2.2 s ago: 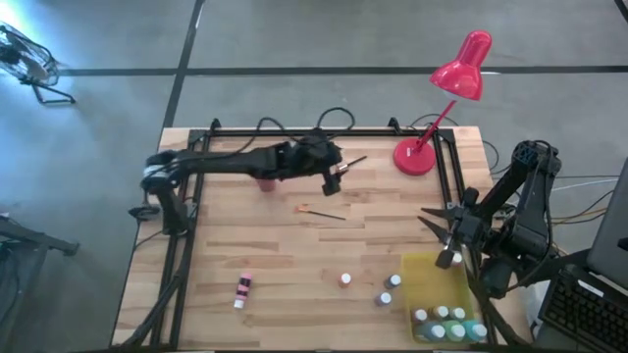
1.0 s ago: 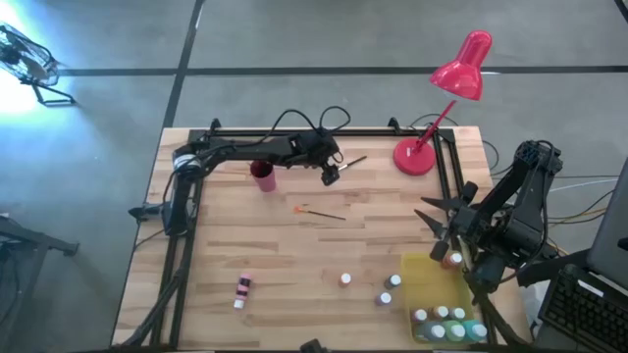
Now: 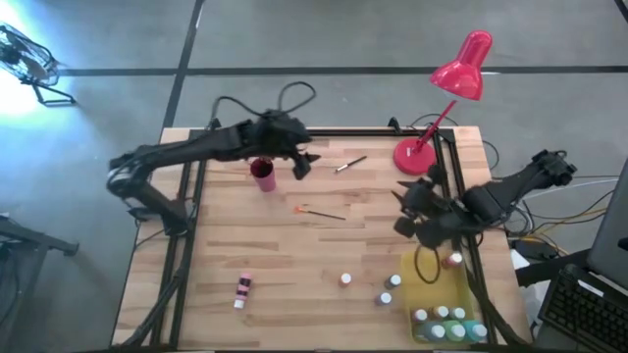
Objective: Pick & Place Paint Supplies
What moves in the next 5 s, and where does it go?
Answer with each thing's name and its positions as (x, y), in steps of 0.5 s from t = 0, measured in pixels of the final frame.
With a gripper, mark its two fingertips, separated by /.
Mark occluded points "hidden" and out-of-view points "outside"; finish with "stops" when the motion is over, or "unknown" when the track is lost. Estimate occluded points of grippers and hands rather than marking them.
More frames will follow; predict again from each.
robot's left gripper: (313, 141)/(320, 157) (286, 134)/(293, 151) (280, 134)/(288, 150) (280, 135)/(287, 152) (276, 142)/(283, 159) stops
robot's right gripper: (393, 191)/(398, 183) (364, 182)/(367, 172) (355, 176)/(355, 166) (343, 175)/(341, 166) (338, 173)/(337, 165) (338, 174)/(336, 166) (336, 173)/(334, 166) (336, 174)/(335, 169) (335, 170)/(335, 170) (328, 167)/(328, 167) (334, 175)/(334, 175)

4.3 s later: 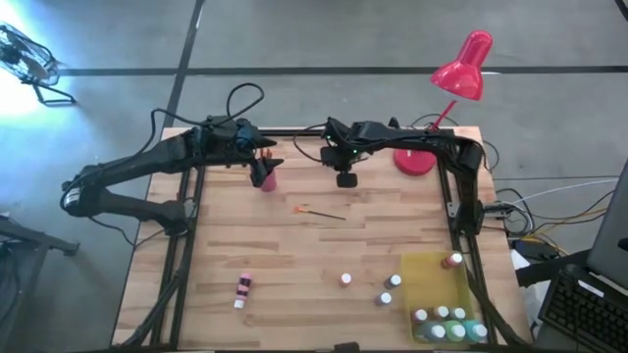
black paintbrush with silver ferrule: (352, 162) (350, 170) (347, 178) (344, 186) (344, 186) (344, 186) (344, 186) (344, 186) (344, 186) (344, 186) (330, 180)
robot's left gripper: (276, 144)/(283, 160) (276, 144)/(283, 161) (294, 141)/(299, 160) (326, 165)/(327, 189) (349, 173)/(349, 197) (347, 172)/(346, 196) (346, 177)/(346, 191) (345, 182)/(345, 186) (345, 184)/(345, 185) (345, 185)/(345, 186) (341, 181)/(341, 182)
robot's right gripper: (332, 166)/(332, 166) (331, 174)/(330, 174) (340, 185)/(340, 184) (342, 185)/(342, 185) (341, 184)/(341, 184) (341, 185)/(341, 185) (341, 185)/(341, 185) (341, 186)/(341, 186) (341, 186)/(341, 186) (344, 186)/(343, 183) (362, 193)/(359, 179)

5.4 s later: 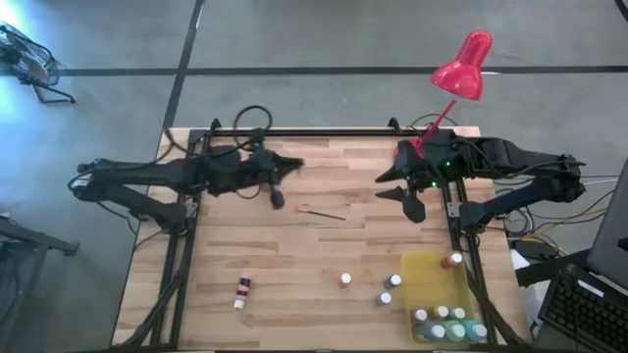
black paintbrush with silver ferrule: (300, 167) (276, 162) (261, 159) (262, 160) (262, 162) (262, 166) hidden hidden hidden (261, 165) (261, 165)
robot's left gripper: (305, 162)/(305, 162) (267, 149)/(268, 150) (259, 154)/(259, 155) (262, 155)/(263, 155) (266, 159)/(267, 159) (266, 160)/(266, 161) (264, 159)/(268, 162) (268, 149)/(272, 152) (297, 165)/(299, 171) (304, 184)/(305, 191) (295, 195)/(296, 208)
robot's right gripper: (376, 195)/(375, 183) (382, 206)/(381, 198) stops

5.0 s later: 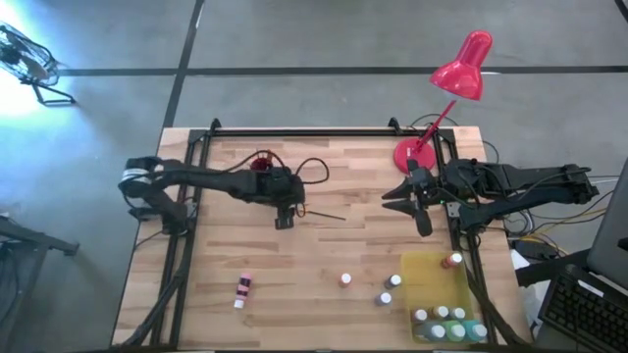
thin paintbrush with orange bristles: (320, 214) (320, 214) (320, 214) (321, 212) (325, 208) (312, 196) (290, 177) (268, 159) (249, 156) (255, 165) (259, 169)
robot's left gripper: (295, 195)/(296, 208) (299, 201)/(299, 213) (297, 203)/(297, 215) (297, 209)/(298, 211) (298, 206)/(298, 206) (297, 184)/(297, 184) (278, 158)/(278, 158) (242, 148)/(242, 148) (227, 133)/(227, 133) (236, 137)/(236, 137) (246, 146)/(246, 146)

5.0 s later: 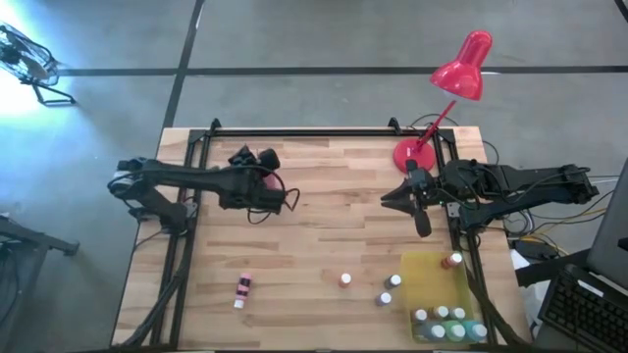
robot's left gripper: (246, 146)/(246, 146) (253, 151)/(253, 151) (255, 154)/(255, 154) (258, 156)/(255, 157) (254, 147)/(248, 153) (244, 155)/(246, 164) (246, 217)/(252, 223) (236, 251)/(244, 256) (233, 264)/(241, 269) (240, 279)/(255, 284) (234, 278)/(249, 282)

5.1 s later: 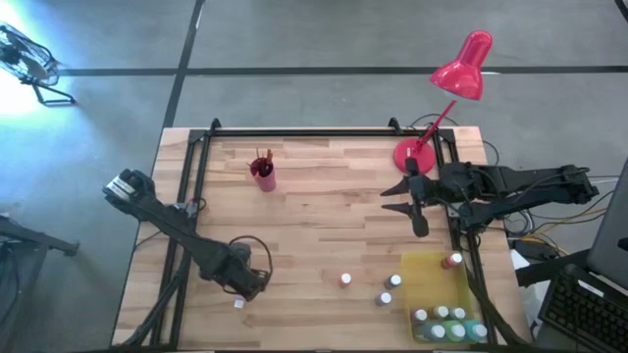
pink paint bottle with white cap: (242, 290) (237, 291) (265, 261) (292, 230) (325, 202) (345, 194) (350, 197) stops
robot's left gripper: (236, 280)/(251, 283) (233, 284)/(246, 287) (252, 287)/(258, 289) (296, 228)/(299, 233) (332, 198)/(330, 202) (355, 199)/(351, 195) (356, 215)/(353, 209) stops
robot's right gripper: (381, 206)/(380, 196) (380, 208)/(380, 200) (379, 205)/(378, 201) (376, 199)/(376, 197) (376, 197)/(376, 192) (378, 193)/(376, 187) (378, 194)/(376, 186) (367, 190)/(366, 180) (359, 191)/(358, 177) (361, 195)/(359, 178) (351, 196)/(350, 181)

